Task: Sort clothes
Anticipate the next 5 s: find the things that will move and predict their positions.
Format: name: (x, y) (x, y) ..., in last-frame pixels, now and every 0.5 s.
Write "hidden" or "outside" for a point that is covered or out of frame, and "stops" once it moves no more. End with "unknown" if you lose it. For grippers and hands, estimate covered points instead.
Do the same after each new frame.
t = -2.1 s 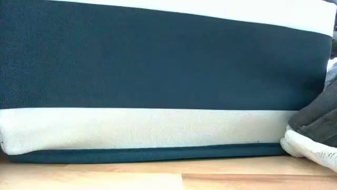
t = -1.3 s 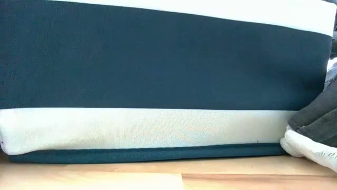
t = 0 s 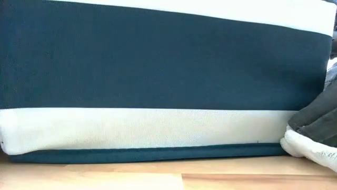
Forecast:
dark gray garment: (319, 118) (319, 118) (319, 118) (319, 118) (319, 118) (319, 117) (320, 114) (322, 107) (324, 97) hidden hidden

